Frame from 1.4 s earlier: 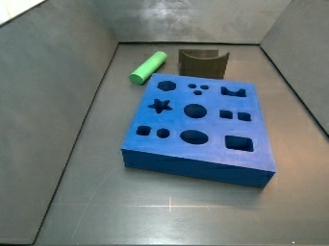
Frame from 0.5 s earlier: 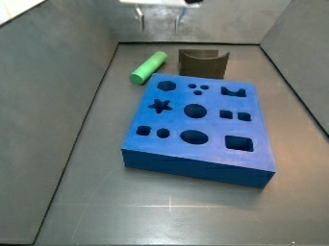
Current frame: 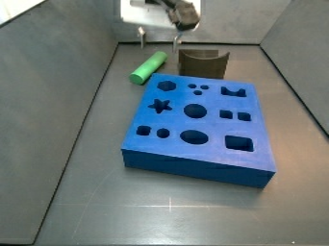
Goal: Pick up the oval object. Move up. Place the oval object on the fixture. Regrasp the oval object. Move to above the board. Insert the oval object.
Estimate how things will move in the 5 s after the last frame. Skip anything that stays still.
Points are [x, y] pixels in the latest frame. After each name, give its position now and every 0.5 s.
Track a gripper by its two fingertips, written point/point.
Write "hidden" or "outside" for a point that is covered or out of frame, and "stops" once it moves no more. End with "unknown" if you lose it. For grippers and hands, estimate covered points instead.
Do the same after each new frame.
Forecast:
green oval peg: [149, 67] [148, 67] [147, 67] [148, 67] [151, 65] [152, 55] [151, 38] [155, 25] [161, 14] [173, 8] [188, 5]
gripper: [173, 53]/[146, 50] [169, 67]/[143, 63] [161, 67]/[150, 65] [160, 66]/[149, 64] [164, 66]/[153, 64] [165, 54]/[153, 53] [166, 40]/[153, 38] [166, 16]/[153, 15] [170, 7]/[154, 7] [184, 13]/[168, 13] [198, 17]/[182, 17]

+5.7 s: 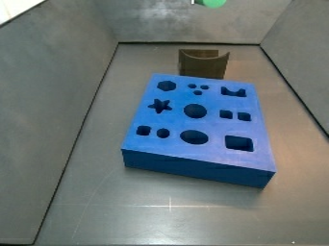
green oval peg: [209, 1] [208, 7] [208, 14] [207, 25] [206, 39] [205, 53] stops
gripper: [212, 5]/[197, 5] [214, 3]/[199, 3] [211, 19]/[197, 19] [209, 46]/[196, 45] [209, 61]/[197, 60] [219, 55]/[190, 54] [224, 32]/[193, 31] [215, 26]/[183, 24] [199, 26]/[167, 25] [181, 37]/[150, 34] [176, 55]/[146, 46]

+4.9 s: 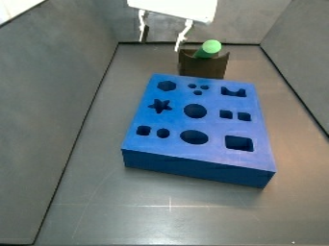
green oval peg: [205, 53] [205, 53] [205, 53] [205, 53] [205, 53] [205, 53] [205, 53] [205, 53] [205, 52] [207, 46] [209, 39]
gripper: [177, 52]/[146, 45] [174, 59]/[149, 44] [171, 60]/[154, 38] [168, 60]/[160, 31] [163, 60]/[164, 26] [160, 59]/[164, 26] [160, 59]/[162, 26] [173, 59]/[174, 25] [187, 59]/[187, 26] [197, 60]/[198, 26] [205, 60]/[206, 26]

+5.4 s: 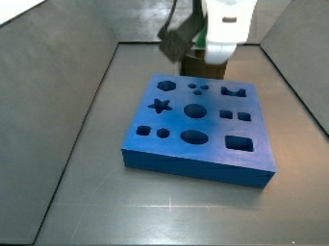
green oval peg: [210, 34] [212, 6] hidden hidden hidden hidden [153, 1] [149, 6] [155, 10] [160, 13] [175, 25]
gripper: [208, 40]/[209, 24] [215, 6]/outside outside outside outside outside outside outside outside outside outside

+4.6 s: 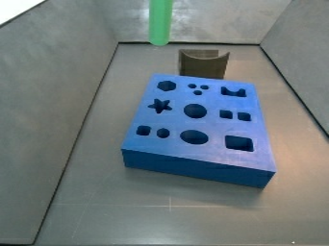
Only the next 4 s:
green oval peg: [161, 13] [179, 28] [192, 37] [197, 46] [202, 54] [208, 59] [212, 64] [213, 73] [209, 86]
gripper: outside outside outside outside [215, 19]/[193, 9] [226, 35]/[211, 23] [215, 41]/[212, 29] [219, 46]/[219, 35] [210, 73]/[210, 60]

